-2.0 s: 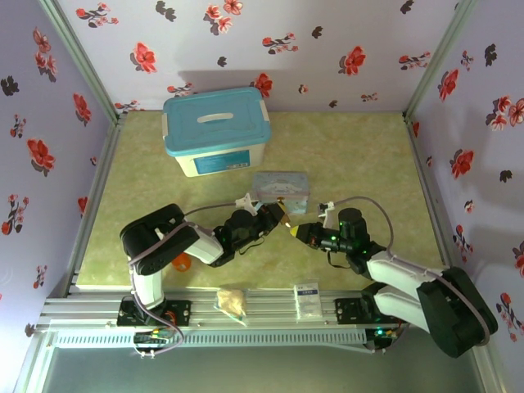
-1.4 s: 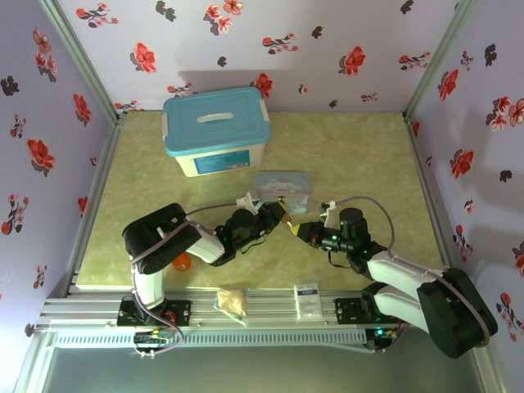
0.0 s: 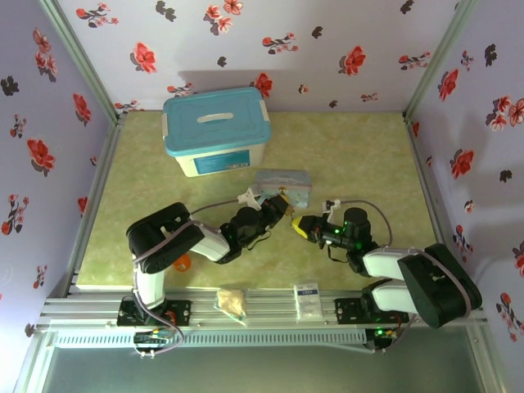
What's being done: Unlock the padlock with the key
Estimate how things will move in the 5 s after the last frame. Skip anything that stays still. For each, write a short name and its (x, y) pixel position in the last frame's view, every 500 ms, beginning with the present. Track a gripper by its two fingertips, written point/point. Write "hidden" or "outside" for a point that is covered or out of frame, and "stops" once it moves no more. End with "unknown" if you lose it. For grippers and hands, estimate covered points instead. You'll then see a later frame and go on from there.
light blue cartoon tin box: (283, 188) (284, 188) (285, 188) (285, 188) (283, 188) (281, 188) (281, 188) (284, 191) (287, 194) (289, 197) (289, 198)
small brass padlock: (288, 207) (290, 210) (289, 212) (289, 214) (286, 213) (283, 214) (282, 214) (285, 217) (287, 220) (289, 223) (286, 226)
small silver key: (293, 219) (296, 221) (295, 223) (294, 224) (292, 224) (289, 225) (288, 224) (292, 225) (296, 226) (298, 227) (291, 230)
robot's left gripper: (288, 200)/(289, 199) (290, 203)/(291, 202) (290, 206)/(291, 205) (289, 208)/(289, 208) (286, 208)/(287, 207) (283, 208)/(284, 207) (283, 208)/(284, 207) (284, 205)/(285, 204) (290, 212)/(290, 212) (287, 220)/(288, 219) (275, 218)/(281, 215)
robot's right gripper: (294, 222)/(294, 222) (298, 224)/(298, 224) (298, 225)/(298, 225) (297, 226)/(297, 226) (294, 225)/(294, 225) (291, 224)/(291, 225) (290, 225)/(290, 225) (292, 222)/(292, 222) (295, 223)/(295, 223) (305, 231)/(305, 231) (294, 236)/(294, 236)

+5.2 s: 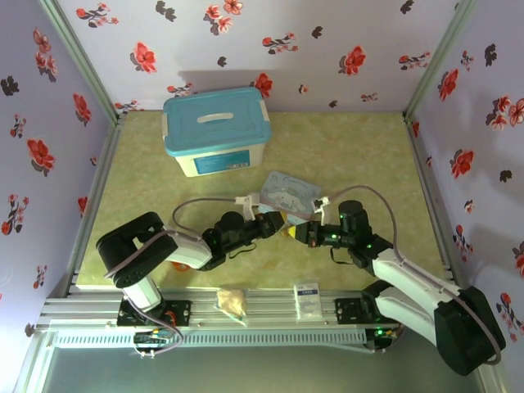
small silver key: (288, 231) (287, 236) (286, 240) (286, 249) (288, 252) hidden hidden hidden hidden (288, 240) (288, 237)
robot's left gripper: (283, 216)/(287, 215) (286, 218)/(290, 218) (284, 215)/(287, 215) (263, 219)/(269, 218) (261, 224)/(267, 223) (263, 226)/(269, 225) (263, 225)/(270, 224) (263, 225)/(270, 224) (264, 224)/(272, 223) (279, 228)/(286, 227) (283, 228)/(290, 227)
robot's right gripper: (291, 230)/(291, 230) (290, 229)/(290, 229) (287, 233)/(287, 233) (288, 255)/(288, 255) (291, 257)/(292, 257) (292, 256)/(300, 256) (287, 257)/(299, 256) (293, 257)/(297, 256) (297, 255)/(297, 255) (291, 241)/(292, 241) (290, 239)/(290, 239)

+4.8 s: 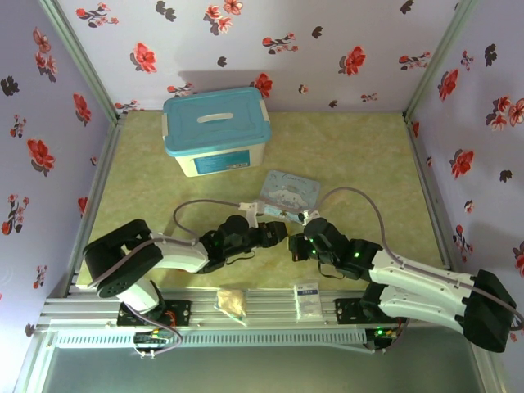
small silver key: (288, 237) hidden hidden hidden (280, 237) (274, 226) (273, 216) (274, 214) (288, 221) (307, 230) (313, 232)
robot's left gripper: (283, 228)/(290, 227) (289, 225)/(294, 224) (295, 227)/(296, 227) (294, 231)/(294, 231) (280, 218)/(280, 218) (275, 204)/(275, 204) (275, 203)/(275, 203) (276, 203)/(276, 203) (259, 204)/(270, 203) (270, 225)/(285, 225) (285, 223)/(299, 223)
robot's right gripper: (291, 239)/(291, 239) (290, 240)/(290, 240) (291, 241)/(291, 241) (295, 243)/(296, 243) (282, 235)/(299, 232) (275, 227)/(282, 222) (276, 218)/(279, 216) (278, 216)/(278, 216) (291, 223)/(291, 223) (312, 232)/(312, 232) (316, 235)/(316, 235)

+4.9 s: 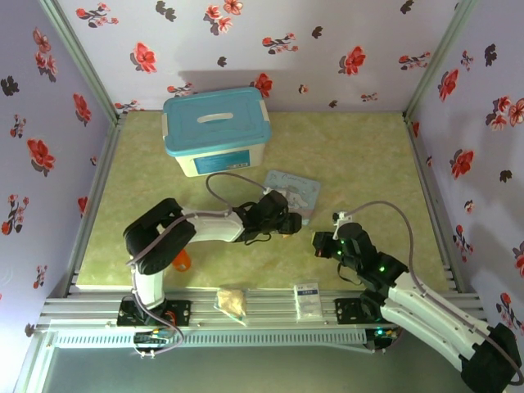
small brass padlock: (286, 231) (287, 229) (289, 227) (291, 225) (291, 224) (291, 223) stops
small silver key: (313, 232) (312, 233) (312, 234) (311, 235) (306, 235) (300, 235) (297, 235) (296, 233) stops
robot's left gripper: (283, 221)/(298, 222) (292, 224)/(298, 225) (291, 228)/(296, 229) (291, 232)/(296, 232) (293, 230)/(295, 230) (291, 224)/(293, 223) (292, 220)/(294, 219) stops
robot's right gripper: (315, 234)/(315, 234) (318, 237)/(318, 237) (318, 238)/(318, 238) (316, 239)/(316, 239) (310, 246)/(310, 246) (304, 241)/(304, 241) (300, 240)/(300, 240) (299, 237)/(299, 237) stops

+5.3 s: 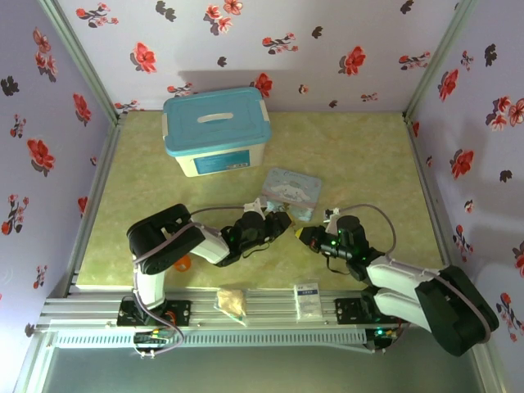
small silver key: (295, 229) (293, 223) (293, 223) (293, 223) (292, 223) (292, 221) (292, 220) (293, 220) (294, 220) (299, 217) (298, 217)
robot's right gripper: (298, 233)/(298, 233) (296, 228)/(296, 228) (296, 227)/(296, 227) (296, 228)/(296, 228) (294, 225)/(295, 225) (291, 223)/(291, 223) (296, 223)/(296, 224) (294, 223)/(294, 223) (296, 222)/(296, 222) stops

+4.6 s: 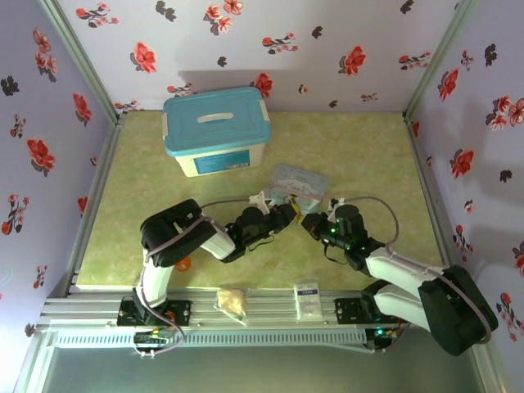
light blue cartoon tin box: (298, 188) (298, 188) (301, 194) (303, 198) (303, 199) (301, 199) (299, 198) (296, 198) (291, 196) stops
small brass padlock: (296, 209) (293, 210) (294, 216) (293, 219) (293, 220) hidden (287, 220) (286, 223) (278, 219) hidden hidden
small silver key: (300, 216) (297, 218) (298, 222) (295, 227) hidden hidden hidden (290, 228) hidden hidden hidden
robot's left gripper: (298, 210)/(299, 209) (294, 211)/(296, 210) (296, 217)/(298, 216) (297, 222)/(298, 221) (296, 223)/(297, 222) (293, 222)/(295, 221) (290, 223)/(291, 221) (286, 226)/(288, 224) (277, 225)/(280, 224) (269, 222)/(273, 223) (266, 227)/(272, 229)
robot's right gripper: (301, 219)/(301, 219) (299, 219)/(299, 219) (299, 220)/(305, 223) (297, 229)/(306, 228) (294, 236)/(303, 232) (295, 230)/(296, 229) (290, 232)/(291, 232) (292, 228)/(302, 226) (307, 223)/(317, 224) stops

